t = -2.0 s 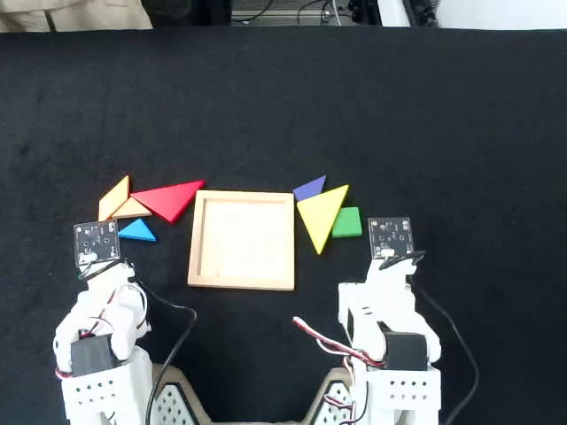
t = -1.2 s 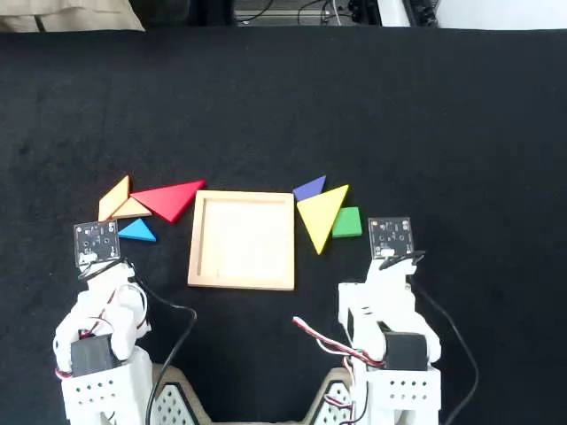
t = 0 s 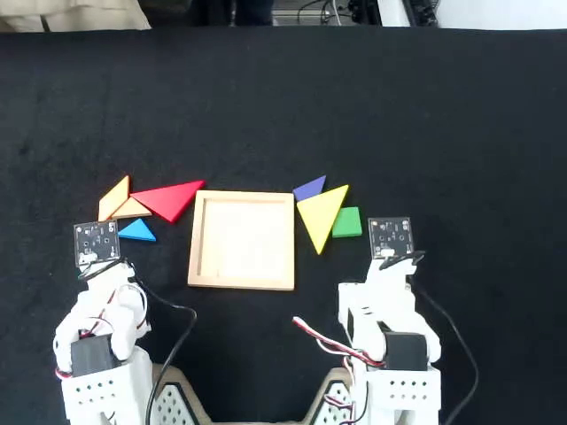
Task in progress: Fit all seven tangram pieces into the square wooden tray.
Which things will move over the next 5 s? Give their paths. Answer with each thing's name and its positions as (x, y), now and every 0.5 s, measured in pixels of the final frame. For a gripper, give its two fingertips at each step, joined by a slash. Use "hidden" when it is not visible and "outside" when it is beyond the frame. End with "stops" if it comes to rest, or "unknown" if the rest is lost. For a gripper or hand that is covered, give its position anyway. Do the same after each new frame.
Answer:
left gripper: (120, 285)/(126, 284) (120, 285)/(126, 284) (120, 285)/(126, 284) (142, 283)/(147, 283) (152, 283)/(157, 284) (153, 265)/(159, 266) (141, 187)/(147, 189) (115, 172)/(126, 173) (125, 178)/(134, 179) (135, 185)/(142, 184) (134, 196)/(140, 195)
right gripper: (374, 282)/(380, 282) (374, 282)/(380, 282) (374, 282)/(380, 282) (374, 282)/(380, 282) (374, 282)/(380, 282) (375, 266)/(381, 266) (377, 146)/(384, 146) (360, 184)/(375, 181) (358, 184)/(377, 180) (357, 184)/(380, 180) (343, 192)/(371, 189)

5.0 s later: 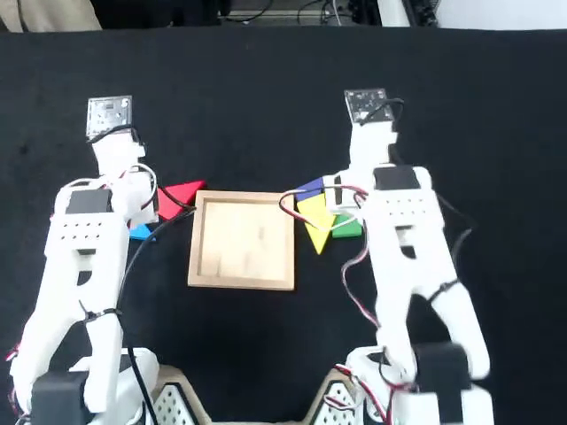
large yellow triangle: (322, 215) (322, 215) (322, 215) (323, 215) (327, 213) (326, 212) (332, 211) (344, 212) (357, 213) stops
left gripper: (134, 196)/(140, 195) (141, 202)/(147, 201) (137, 205)/(157, 201) (136, 205)/(159, 200) (136, 205)/(159, 200) (136, 205)/(159, 200) (136, 205)/(159, 200) (135, 203)/(161, 193) (134, 200)/(162, 186) stops
right gripper: (345, 191)/(372, 189) (319, 198)/(350, 196) (308, 205)/(341, 203) (311, 206)/(345, 204) (316, 204)/(345, 203) (315, 200)/(343, 197) (317, 198)/(343, 194) (329, 199)/(354, 195) (342, 200)/(366, 197) (340, 207)/(366, 202) (341, 207)/(366, 202)

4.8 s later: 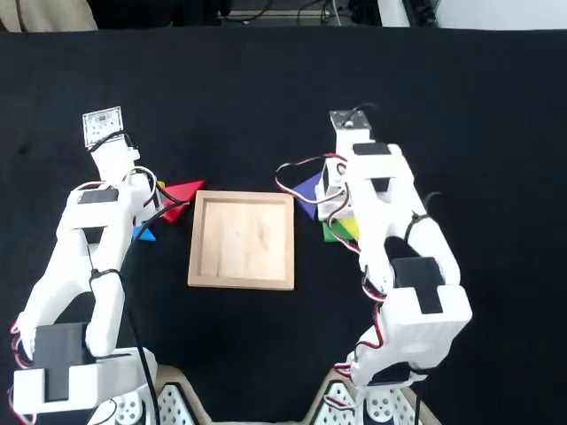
large yellow triangle: (356, 211) (362, 214) (372, 215) (379, 218) (380, 223) (378, 222) (381, 219) (387, 216) (392, 213) hidden hidden
left gripper: (134, 200)/(162, 186) (134, 200)/(162, 186) (134, 200)/(162, 186) (134, 200)/(162, 186) (134, 200)/(162, 186) (134, 200)/(162, 186) (135, 200)/(163, 186) (136, 200)/(164, 186) (131, 202)/(158, 187) (101, 213)/(122, 194) (76, 223)/(91, 199)
right gripper: (339, 206)/(364, 201) (344, 207)/(370, 203) (356, 205)/(381, 201) (365, 202)/(390, 200) (368, 203)/(398, 202) (361, 208)/(391, 205) (358, 209)/(387, 203) (365, 207)/(391, 201) (361, 208)/(381, 202) (307, 227)/(314, 213) (263, 244)/(259, 224)

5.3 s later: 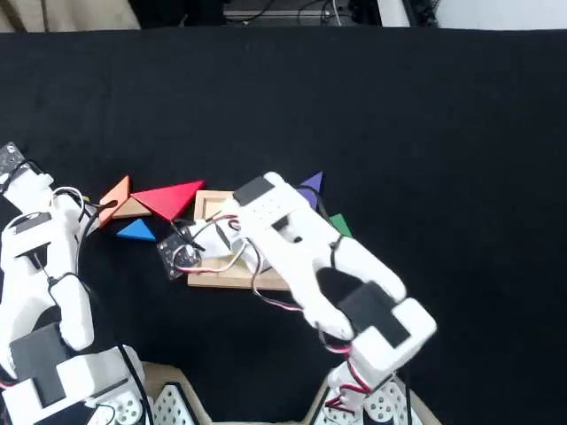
large yellow triangle: hidden (243, 239) (241, 240) (233, 242) (225, 244) (217, 246) (213, 245) (206, 243) stops
left gripper: (74, 224)/(89, 200) (76, 222)/(91, 198) (76, 222)/(91, 198) (78, 222)/(93, 198) (79, 222)/(94, 197) (81, 221)/(95, 197) (81, 221)/(96, 197) (81, 221)/(96, 197) (84, 220)/(99, 196) (107, 212)/(125, 197) (162, 190)/(183, 207)
right gripper: (259, 251)/(251, 231) (262, 257)/(252, 228) (268, 238)/(265, 215) (258, 240)/(258, 219) (249, 243)/(251, 223) (241, 244)/(245, 226) (237, 240)/(241, 224) (232, 234)/(237, 220) (248, 228)/(254, 217) (291, 233)/(300, 224) (317, 218)/(327, 213)

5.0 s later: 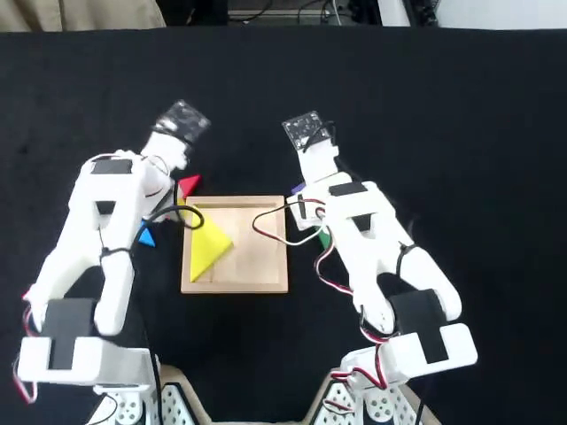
large yellow triangle: (206, 243) (206, 243) (206, 243) (206, 243) (206, 243) (215, 240) (217, 240) (214, 242) (208, 247) (199, 247) (186, 246)
large red triangle: (167, 197) (167, 196) (168, 195) (168, 193) (167, 186) (132, 243) (123, 258) stops
square wooden tray: (236, 244) (236, 244) (236, 244) (236, 244) (236, 244) (236, 244) (236, 244) (231, 247) (224, 251) (221, 250) (215, 248)
left gripper: (162, 190)/(183, 207) (162, 189)/(178, 211) (162, 188)/(173, 214) (162, 187)/(168, 216) (161, 182)/(166, 212) (180, 183)/(189, 195) (131, 191)/(140, 195) (55, 247)/(68, 257) (51, 276)/(62, 284) (57, 286)/(66, 291) (55, 289)/(65, 294)
right gripper: (317, 218)/(327, 213) (317, 217)/(327, 213) (317, 217)/(326, 213) (316, 217)/(326, 212) (316, 217)/(326, 212) (323, 211)/(333, 207) (329, 207)/(339, 203) (301, 225)/(309, 219) (272, 243)/(279, 235) (242, 257)/(248, 248) (206, 268)/(212, 259)

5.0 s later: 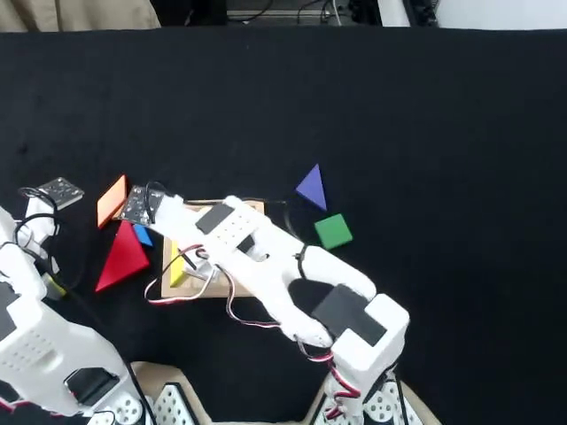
large yellow triangle: (186, 246) (186, 246) (186, 246) (206, 247) (211, 245) (216, 245) (221, 246) stops
square wooden tray: (215, 248) (214, 248) (214, 248) (235, 246) (241, 244) (246, 244) (251, 246) stops
left gripper: (55, 289)/(65, 294) (60, 283)/(69, 283) (65, 280)/(74, 280) (72, 282)/(81, 282) (94, 279)/(102, 278) (119, 277)/(129, 274) (137, 284)/(145, 279) (142, 289)/(150, 281) (154, 275)/(160, 267) (156, 268)/(162, 261) (157, 270)/(162, 263)
right gripper: (206, 268)/(212, 259) (253, 222)/(262, 215) (249, 219)/(259, 213) (274, 201)/(283, 197) (280, 198)/(290, 193) (286, 195)/(296, 190) (289, 198)/(299, 193) (268, 215)/(276, 208) (267, 216)/(276, 209) (271, 212)/(280, 205) (271, 212)/(280, 205)

